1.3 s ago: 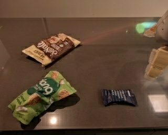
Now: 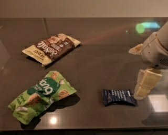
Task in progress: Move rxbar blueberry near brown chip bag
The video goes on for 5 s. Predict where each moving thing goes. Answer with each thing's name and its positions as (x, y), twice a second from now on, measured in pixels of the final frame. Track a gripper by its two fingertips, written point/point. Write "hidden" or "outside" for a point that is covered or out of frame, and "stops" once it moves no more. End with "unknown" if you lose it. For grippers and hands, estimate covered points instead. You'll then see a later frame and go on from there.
dark blue snack bar: (119, 97) (119, 97) (119, 97) (119, 97) (119, 98) (118, 90) (115, 80) (109, 66) (103, 56) (96, 51) (89, 49)
robot gripper: (129, 52)/(136, 98) (125, 60)/(134, 109) (121, 66)/(130, 114) (117, 82)/(121, 108) (115, 89)/(117, 103) (115, 82)/(115, 95) (112, 74)/(112, 84) (106, 61)/(106, 70) (101, 52)/(100, 60) (95, 47)/(93, 53) (88, 46)/(86, 51)

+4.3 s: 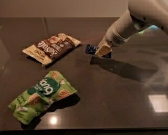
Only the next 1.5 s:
dark blue snack bar: (98, 51) (91, 49) (85, 49) (84, 50)
robot gripper: (98, 47)/(96, 54) (90, 46)/(89, 52) (84, 46)/(82, 52) (82, 46)/(81, 52)

